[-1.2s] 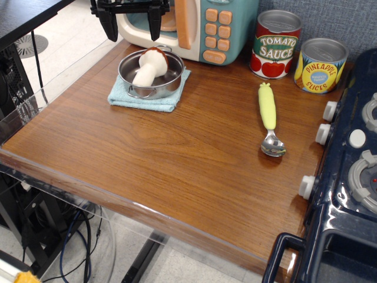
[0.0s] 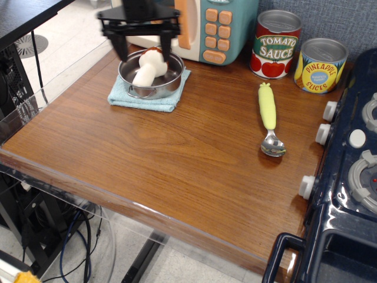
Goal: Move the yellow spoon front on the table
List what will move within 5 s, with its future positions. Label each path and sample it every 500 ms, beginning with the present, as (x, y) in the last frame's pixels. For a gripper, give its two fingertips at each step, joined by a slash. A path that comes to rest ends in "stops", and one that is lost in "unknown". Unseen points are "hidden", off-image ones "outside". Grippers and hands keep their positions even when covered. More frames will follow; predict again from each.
spoon with yellow handle: (269, 120) (269, 120) (269, 120) (269, 120) (256, 109) (222, 84) (188, 58) (137, 91) (104, 124) (99, 138) (96, 140)
black two-finger gripper: (124, 61)/(166, 60) (192, 61)/(237, 63) (231, 97)/(274, 99) (247, 108)/(278, 109) (242, 103)/(265, 103) (205, 78)/(229, 75) (168, 52)/(193, 47) (114, 90)/(134, 82) (78, 125)/(96, 115) (74, 139)/(94, 129) (69, 138)/(97, 125)

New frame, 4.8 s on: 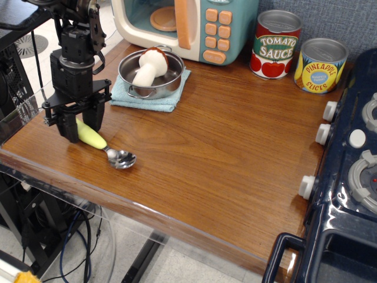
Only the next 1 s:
black two-finger gripper: (72, 141)/(95, 131) (63, 129)/(97, 114) (60, 108)/(96, 91)

